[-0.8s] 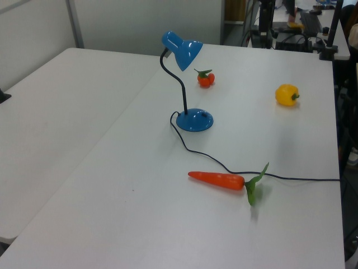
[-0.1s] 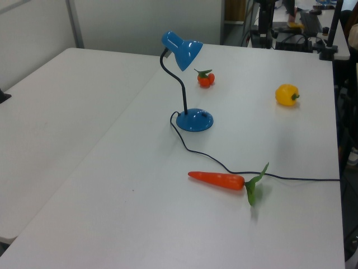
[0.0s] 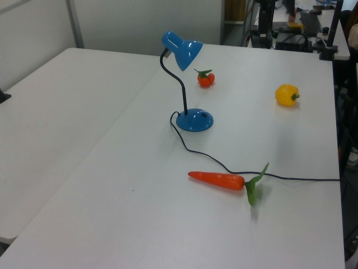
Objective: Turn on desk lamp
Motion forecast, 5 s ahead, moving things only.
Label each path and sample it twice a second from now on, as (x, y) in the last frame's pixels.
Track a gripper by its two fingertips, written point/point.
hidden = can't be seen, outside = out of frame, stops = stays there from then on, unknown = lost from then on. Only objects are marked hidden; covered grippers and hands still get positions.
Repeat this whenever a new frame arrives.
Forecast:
robot gripper: (263, 43)/(263, 40) (262, 45)/(262, 42) (262, 45)/(262, 43) (260, 47)/(260, 45) (247, 65)/(247, 62) (233, 90)/(233, 88) (220, 103)/(221, 101) (209, 109)/(210, 106) (204, 111)/(205, 109) stops

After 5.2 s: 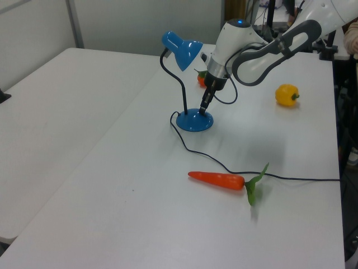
robot gripper: (201, 113)/(202, 110) (200, 114)/(201, 111) (200, 113)/(201, 110) (200, 112)/(202, 110) (202, 113)/(203, 111) (202, 115)/(203, 112) (202, 115)/(203, 113) (201, 115)/(202, 113) (210, 112)/(211, 110) (236, 91)/(236, 89) (259, 63)/(259, 61)

